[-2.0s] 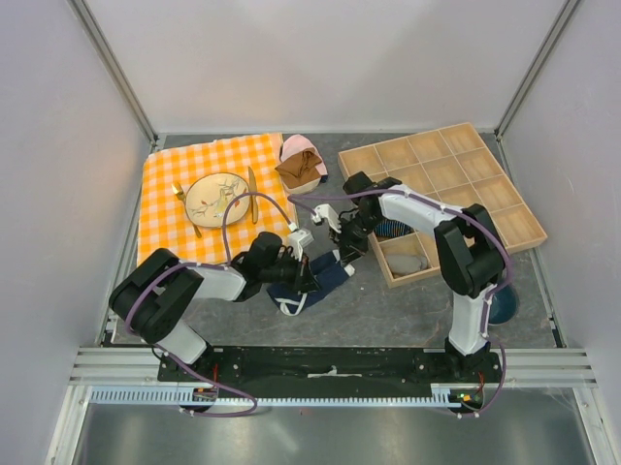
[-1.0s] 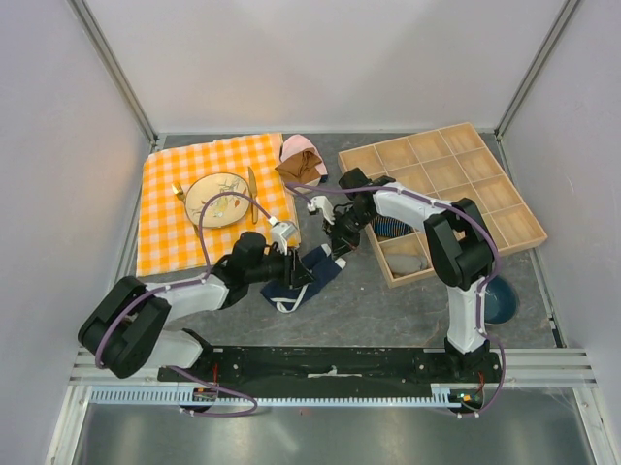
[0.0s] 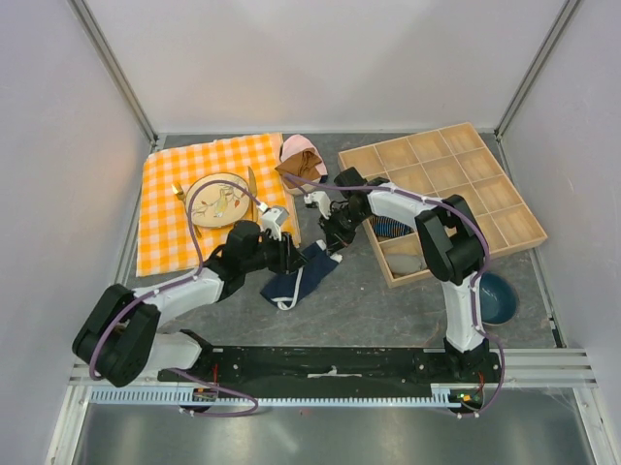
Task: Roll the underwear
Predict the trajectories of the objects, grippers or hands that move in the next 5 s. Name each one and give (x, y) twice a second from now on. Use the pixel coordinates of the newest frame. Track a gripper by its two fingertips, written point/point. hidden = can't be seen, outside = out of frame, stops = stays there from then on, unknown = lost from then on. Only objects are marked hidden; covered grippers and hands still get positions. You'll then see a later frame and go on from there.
navy underwear with white trim: (300, 274) (299, 273) (298, 272) (296, 272) (294, 273) (303, 276) (314, 280) (317, 282) (318, 277) (323, 275) (327, 274)
robot's left gripper: (302, 258)/(308, 260) (308, 269)/(310, 270) (306, 271)/(308, 271) (300, 270)/(306, 271) (290, 264)/(297, 265) (279, 261)/(287, 262) (280, 271)/(288, 271) (297, 293)/(305, 293) (298, 302)/(306, 301) (304, 282)/(313, 279) (303, 272)/(312, 270)
robot's right gripper: (329, 253)/(329, 253) (327, 253)/(327, 253) (327, 256)/(330, 249) (317, 236)/(320, 219) (310, 259)/(307, 238) (309, 260)/(305, 244) (329, 271)/(330, 266) (334, 280)/(340, 276) (336, 277)/(339, 276) (348, 281)/(352, 279) (346, 284)/(358, 278)

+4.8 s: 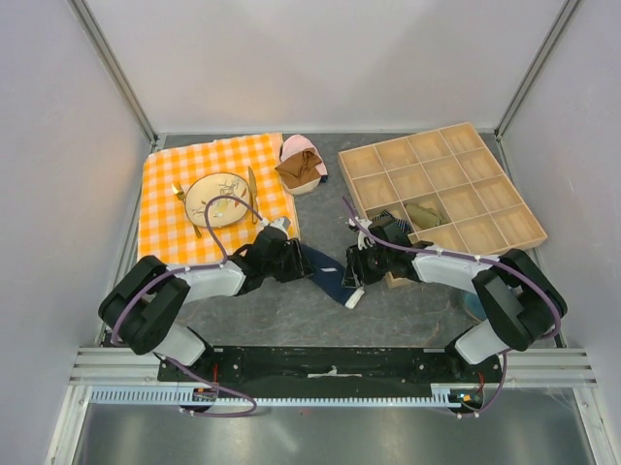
navy underwear with white trim: (327, 274) (327, 274) (327, 274) (327, 274) (327, 274) (332, 278) (341, 283) stops
robot's left gripper: (304, 273)/(313, 270) (297, 270)/(307, 269) (283, 269)/(295, 271) (282, 272)/(293, 275) (302, 300)/(311, 313) (312, 321)/(318, 339) (329, 320)/(334, 340) (341, 308)/(346, 324) (348, 312)/(348, 314) (348, 311)/(348, 311) (342, 312)/(342, 312)
robot's right gripper: (343, 284)/(353, 280) (350, 265)/(364, 246) (365, 309)/(346, 289) (359, 303)/(344, 291) (357, 300)/(352, 296) (357, 310)/(356, 309) (351, 313)/(351, 313) (351, 315)/(350, 314) (351, 315)/(351, 314) (353, 309)/(351, 305) (359, 287)/(355, 280)

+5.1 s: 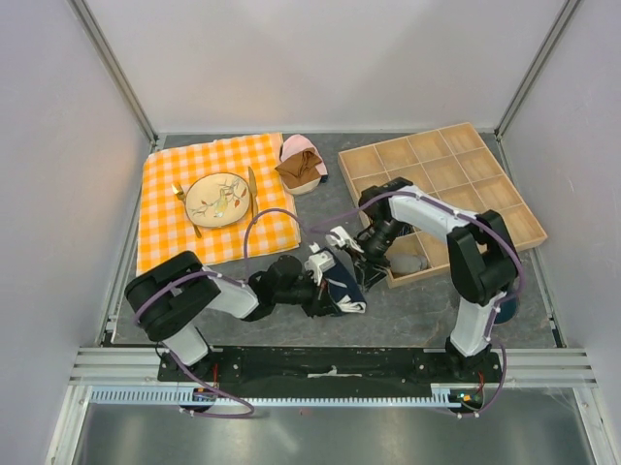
navy underwear with white trim: (339, 282) (333, 279) (331, 278) (330, 278) (330, 278) (334, 289) (341, 301) stops
robot's left gripper: (340, 310)/(340, 310) (335, 306)/(335, 306) (334, 306)/(334, 306) (333, 306)/(333, 306) (326, 305)/(330, 303) (315, 313)/(317, 319) (322, 330)/(324, 345) (339, 327)/(342, 346) (347, 319)/(349, 336) (343, 316)/(347, 333) (343, 324)/(343, 324)
robot's right gripper: (363, 291)/(358, 283) (354, 309)/(347, 302) (346, 310)/(341, 303) (347, 305)/(342, 297) (344, 300)/(343, 298) (351, 315)/(350, 314) (355, 323)/(354, 323) stops

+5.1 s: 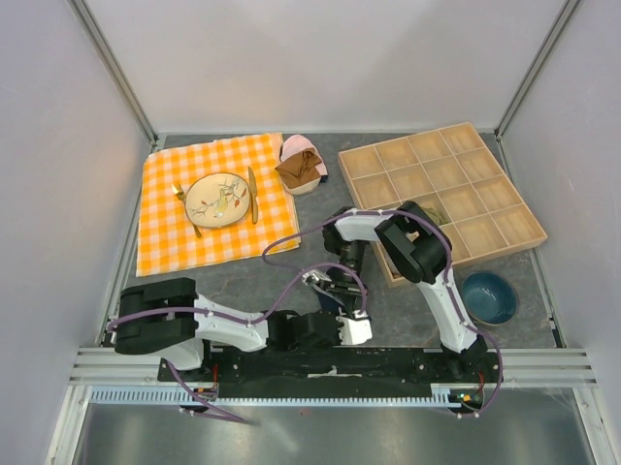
navy underwear with white trim: (342, 300) (338, 294) (326, 293) (318, 290) (314, 290) (326, 297) (340, 305) (341, 306) (341, 305) (340, 300) (337, 294)
robot's left gripper: (343, 324)/(343, 324) (338, 317)/(338, 317) (326, 312)/(326, 312) (323, 315)/(323, 315) (313, 312)/(317, 314) (285, 271)/(293, 278) (308, 306)/(315, 318) (334, 310)/(339, 329) (340, 312)/(342, 322) (341, 314)/(341, 314) (333, 309)/(333, 309)
robot's right gripper: (356, 322)/(355, 321) (360, 279)/(357, 274) (362, 304)/(356, 292) (342, 316)/(332, 301) (328, 309)/(326, 306) (347, 317)/(346, 316) (353, 320)/(353, 319) (354, 320)/(354, 320) (354, 320)/(354, 320) (354, 293)/(354, 288) (367, 293)/(361, 276)

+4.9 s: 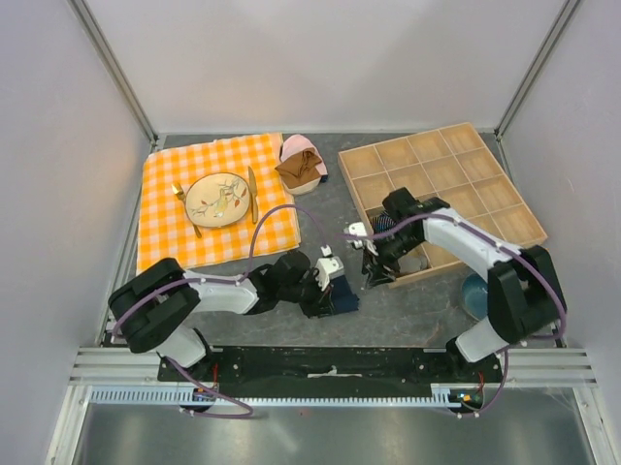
robot's left gripper: (334, 310)/(334, 310) (333, 308)/(333, 308) (327, 304)/(331, 306) (303, 294)/(311, 300) (318, 314)/(325, 330) (331, 308)/(335, 327) (335, 304)/(338, 324) (339, 314)/(339, 314) (337, 304)/(337, 304) stops
robot's right gripper: (366, 286)/(362, 273) (350, 308)/(341, 291) (341, 302)/(340, 300) (338, 302)/(337, 301) (347, 312)/(347, 311) (352, 314)/(352, 314) (352, 314)/(352, 314) (353, 314)/(353, 314) (353, 292)/(350, 284) (356, 293)/(351, 277) (347, 293)/(340, 273)

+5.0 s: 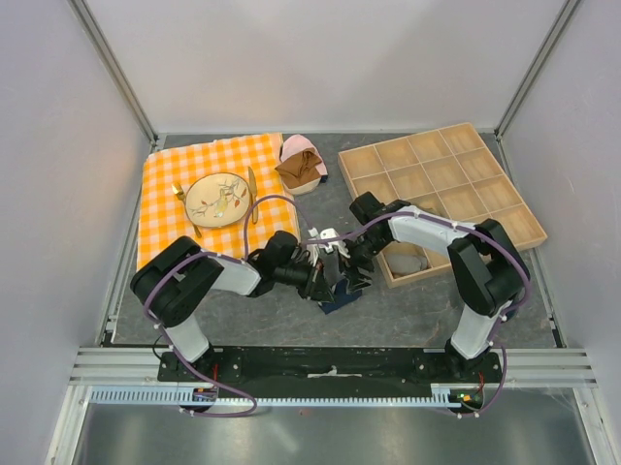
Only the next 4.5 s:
navy underwear with white trim: (340, 295) (338, 297) (337, 297) (337, 297) (335, 298) (337, 297) (340, 295) (378, 257) (443, 241) (444, 253)
robot's left gripper: (335, 301)/(335, 301) (333, 302)/(333, 302) (332, 302)/(332, 302) (331, 302)/(331, 302) (331, 303)/(331, 303) (330, 302)/(330, 302) (305, 285)/(312, 289) (298, 260)/(307, 266) (289, 266)/(297, 274) (289, 266)/(297, 274)
robot's right gripper: (347, 292)/(340, 272) (344, 292)/(338, 272) (340, 295)/(334, 278) (349, 294)/(345, 280) (350, 299)/(347, 288) (345, 297)/(345, 297) (350, 291)/(350, 291) (390, 247)/(390, 247) (458, 246)/(458, 246) (453, 254)/(453, 254)

